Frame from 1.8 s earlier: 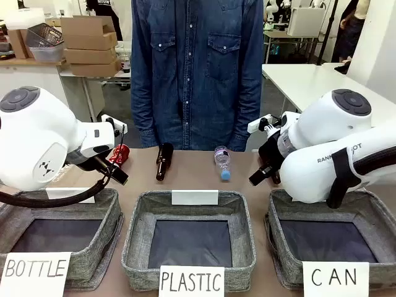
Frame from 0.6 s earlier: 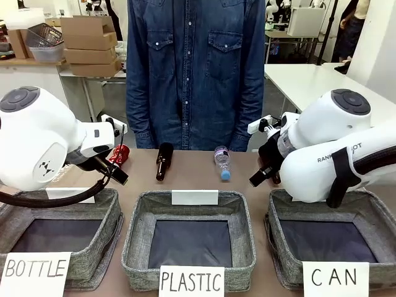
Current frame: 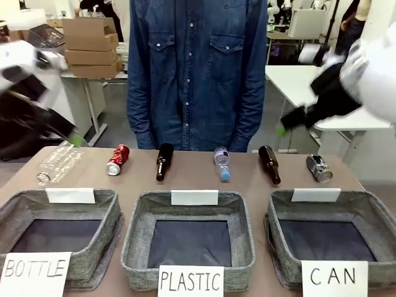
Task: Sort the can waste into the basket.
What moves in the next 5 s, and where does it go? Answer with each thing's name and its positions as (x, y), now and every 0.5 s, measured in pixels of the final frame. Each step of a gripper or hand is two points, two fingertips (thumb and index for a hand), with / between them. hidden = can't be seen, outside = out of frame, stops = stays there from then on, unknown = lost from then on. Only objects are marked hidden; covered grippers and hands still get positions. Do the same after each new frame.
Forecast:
large clear plastic bottle: (61, 160) (61, 160) (61, 160) (61, 160) (61, 160) (61, 160) (120, 130) (175, 55) (190, 100) (196, 178) (190, 231)
left gripper: (81, 143)/(75, 143) (79, 142)/(74, 143) (60, 129)/(59, 144) (40, 117)/(45, 146) (28, 110)/(36, 147) stops
right gripper: (278, 132)/(284, 128) (279, 138)/(286, 134) (302, 124)/(306, 135) (326, 109)/(326, 137) (340, 104)/(339, 140) (340, 112)/(342, 146) (357, 140)/(381, 158) (354, 150)/(390, 156) (334, 155)/(367, 160) (311, 161)/(338, 166) (306, 165)/(332, 169)
hand on the left: outside outside outside outside (139, 137)/(130, 142) (76, 161)/(45, 157) (136, 122)/(109, 132) (164, 55)/(189, 67) (176, 88)/(205, 104) (188, 148)/(205, 169) (196, 203)/(209, 228)

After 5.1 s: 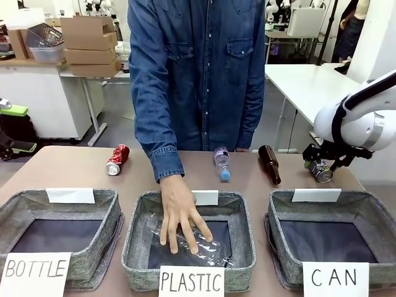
brown glass bottle: (269, 163) (269, 163) (269, 163) (269, 163) (269, 163) (269, 163) (269, 163) (269, 163) (269, 163) (223, 112) (207, 87)
black Pepsi can: (319, 168) (319, 168) (320, 168) (323, 159) (340, 148) (370, 173) (375, 197) (381, 197) (364, 231) (354, 238) (353, 238)
right gripper: (306, 165)/(332, 170) (309, 168)/(329, 166) (311, 169)/(328, 166) (316, 161)/(331, 156) (335, 153)/(346, 145) (373, 180)/(375, 165) (390, 208)/(381, 190) (395, 206)/(386, 188) (395, 195)/(376, 182) (395, 188)/(368, 179) (385, 166)/(365, 160)
hand on the left: (197, 213)/(210, 239) (189, 162)/(199, 177) (165, 157)/(165, 170) (148, 155)/(143, 166) (144, 156)/(139, 167) outside outside outside outside outside outside
hand on the right: (236, 157)/(240, 167) outside outside outside (213, 153)/(217, 163) (216, 153)/(220, 163) (224, 148)/(228, 157) (256, 144)/(271, 152) (260, 158)/(276, 164) (220, 103)/(216, 122) (208, 76)/(199, 101)

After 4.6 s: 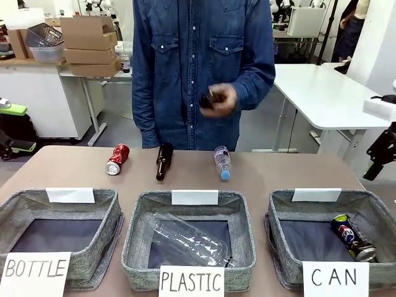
brown glass bottle: (212, 100) (206, 84) (201, 68) (196, 52) (173, 35) (120, 73) (51, 211) (58, 232) stops
left gripper: (27, 110)/(35, 147) (27, 110)/(35, 147) (27, 110)/(35, 147) (27, 110)/(35, 147) (27, 110)/(35, 147) outside outside outside outside outside (75, 142)/(63, 148)
right gripper: (395, 187)/(366, 178) (382, 161)/(365, 156) (368, 134)/(363, 134) (355, 108)/(361, 111) stops
hand on the left: outside outside outside (187, 46)/(198, 63) (181, 40)/(188, 49) (135, 62)/(127, 87) (67, 207)/(37, 224) (97, 186)/(80, 200) (136, 128)/(134, 138) (142, 144)/(138, 154) (148, 155)/(143, 166)
hand on the right: (210, 88)/(202, 111) (208, 73)/(199, 98) (206, 58)/(196, 86) (204, 42)/(193, 73) (218, 111)/(213, 113) (236, 153)/(240, 161) (232, 150)/(236, 155) (229, 151)/(233, 157) (225, 153)/(229, 161) (220, 153)/(224, 162) (216, 154)/(221, 164)

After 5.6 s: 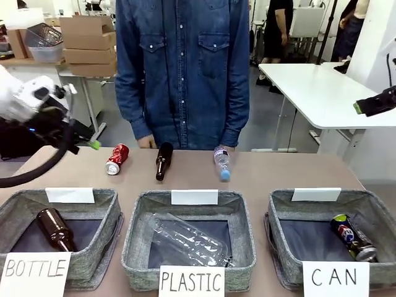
brown glass bottle: (164, 160) (164, 160) (168, 115) (172, 69) (151, 92) (114, 162) (83, 220) (82, 231) (80, 227) stops
left gripper: (99, 147)/(78, 151) (114, 156)/(90, 160) outside outside outside outside outside outside (11, 118)/(19, 139) (75, 128)/(66, 139) (120, 150)/(102, 153)
hand on the left: (155, 148)/(149, 157) (174, 148)/(162, 157) (169, 105)/(173, 110) (163, 61)/(184, 63) (144, 83)/(165, 88) (117, 148)/(125, 160) (96, 201)/(94, 221) (102, 195)/(100, 218) (126, 143)/(122, 154) (150, 141)/(146, 150) (149, 153)/(142, 164)

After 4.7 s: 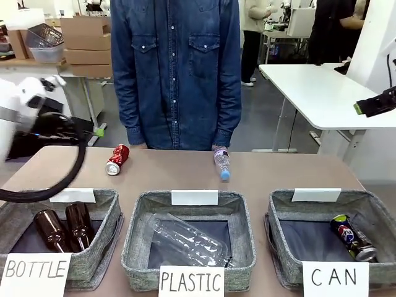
dented red can: (118, 159) (118, 159) (118, 159) (118, 159) (118, 159) (116, 159) (64, 150) (12, 142) (5, 154) (3, 160) (19, 142)
small water bottle with blue cap: (223, 163) (223, 163) (223, 163) (223, 163) (212, 153) (196, 57) (205, 124) (213, 191) (221, 220) (227, 243) (226, 242)
left gripper: (103, 133)/(88, 139) (131, 161)/(111, 162) (130, 157)/(109, 158) (130, 157)/(108, 157) (129, 160)/(110, 158) (124, 160)/(111, 157) (72, 152)/(59, 145) (21, 145)/(8, 134) (9, 158)/(4, 146) (5, 164)/(2, 152) (27, 144)/(11, 132)
hand on the left: (148, 152)/(142, 164) (149, 153)/(143, 165) (154, 153)/(148, 165) (158, 153)/(153, 165) (158, 153)/(153, 165) (158, 154)/(152, 166) (157, 154)/(151, 166) (155, 154)/(150, 166) (155, 154)/(150, 165) (155, 153)/(150, 165) outside
hand on the right: (212, 153)/(217, 163) (213, 152)/(218, 163) (213, 142)/(217, 149) (222, 140)/(232, 149) (204, 143)/(220, 158) (207, 50)/(182, 59) (206, 114)/(202, 125) (205, 178)/(222, 191) (206, 209)/(228, 225) (207, 215)/(228, 232) (209, 123)/(204, 130)

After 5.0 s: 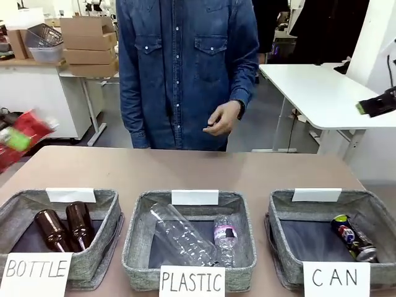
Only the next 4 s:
dented red can: (19, 142) (181, 118) (277, 139) (308, 171) (326, 211) (313, 236) stops
left gripper: (27, 144)/(11, 132) (194, 128)/(179, 114) (282, 154)/(273, 137) (313, 185)/(307, 168) (338, 209)/(334, 193) (334, 204)/(331, 190) (279, 173)/(275, 161) (176, 132)/(176, 138) (64, 95)/(69, 129)
right gripper: (358, 108)/(364, 112) outside outside outside outside outside outside outside (269, 79)/(272, 114)
hand on the right: (209, 123)/(204, 130) (224, 152)/(228, 158) (220, 146)/(224, 154) (228, 151)/(232, 160) (234, 155)/(238, 164) outside outside outside outside

